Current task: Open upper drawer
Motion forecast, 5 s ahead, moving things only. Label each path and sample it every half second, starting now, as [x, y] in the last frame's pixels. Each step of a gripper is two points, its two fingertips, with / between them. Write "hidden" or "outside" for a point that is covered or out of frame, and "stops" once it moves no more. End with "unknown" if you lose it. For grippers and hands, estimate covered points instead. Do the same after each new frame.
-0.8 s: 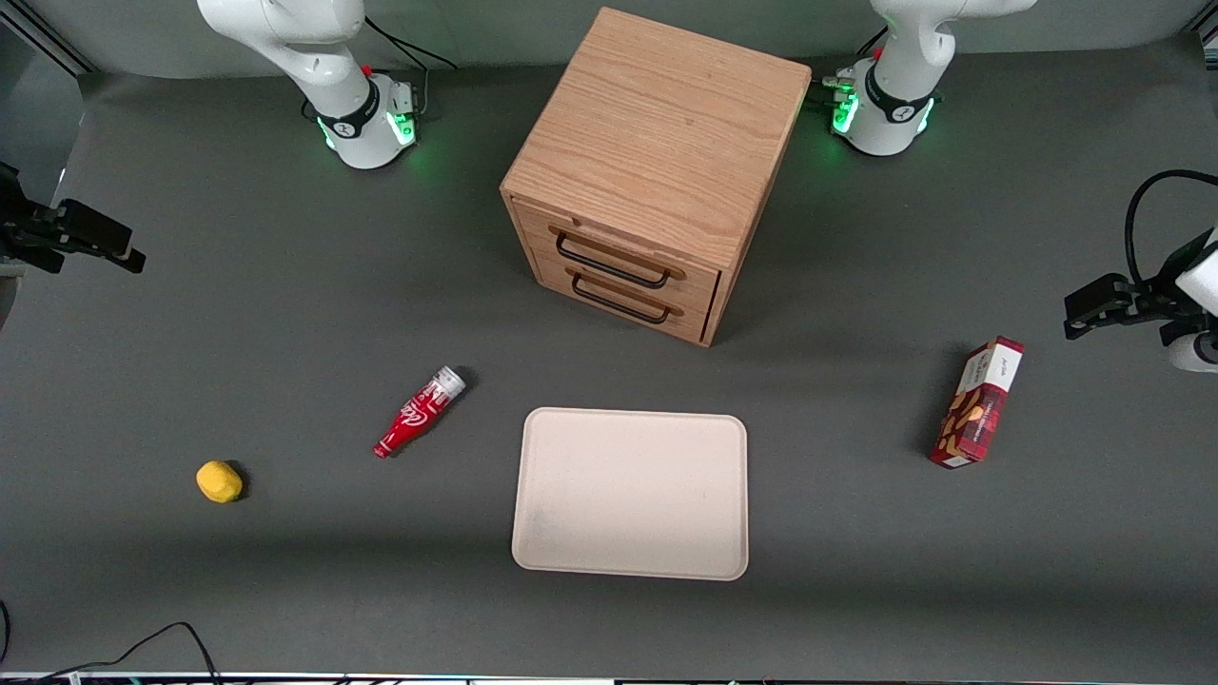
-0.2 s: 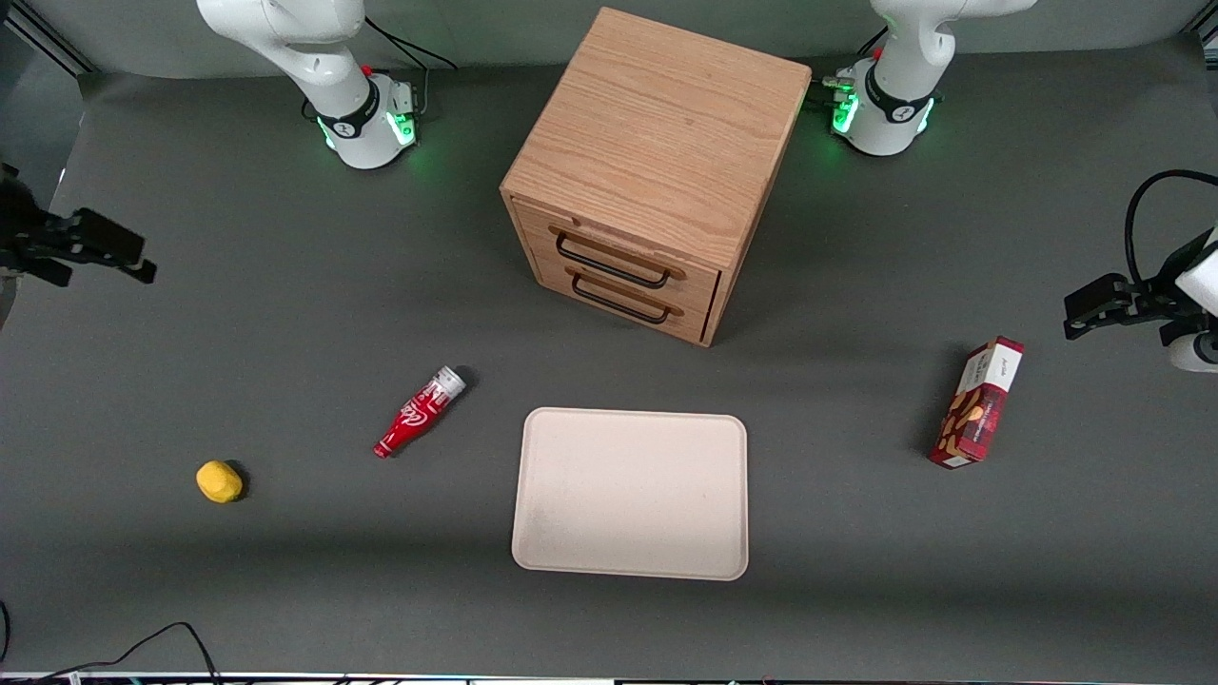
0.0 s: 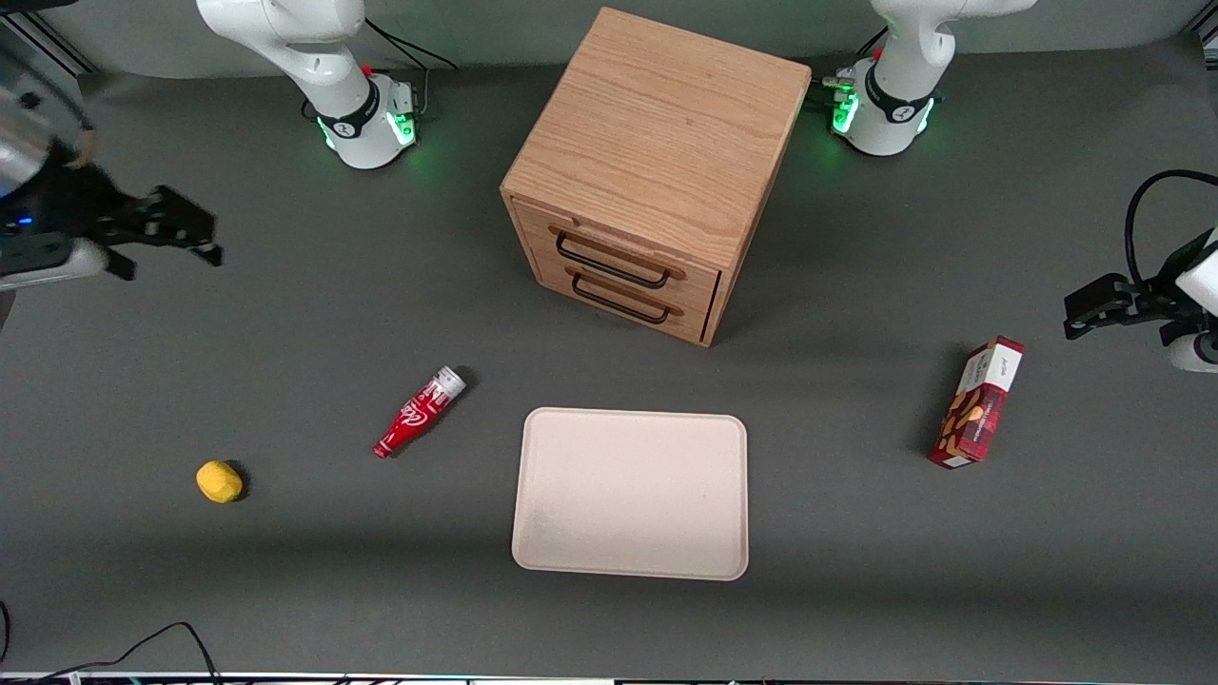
upper wooden drawer with black handle: [643, 185] [643, 185] [643, 185] [643, 185] [643, 185] [643, 185] [634, 207] [614, 253] [594, 297] [583, 321] [580, 327]
gripper: [135, 273]/[215, 260] [309, 263]/[381, 230] [461, 290]/[516, 245] [551, 295]/[596, 248] [569, 298]/[611, 253] [571, 306]/[613, 262] [558, 334]/[598, 289] [516, 381]/[556, 335] [478, 426]/[521, 381] [456, 450]/[502, 406] [466, 437]/[514, 395]

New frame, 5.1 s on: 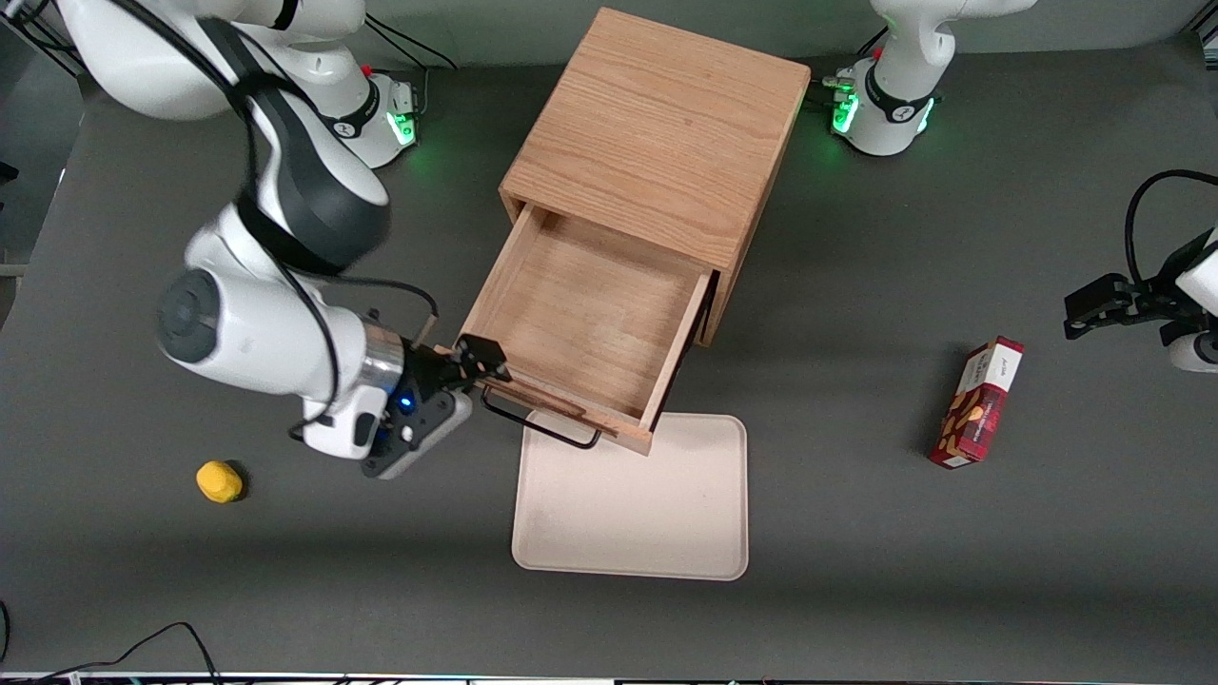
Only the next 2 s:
gripper: [455, 419]/[506, 378] [164, 335]/[240, 307] outside/[74, 285] outside/[80, 255] [3, 254]/[84, 256]

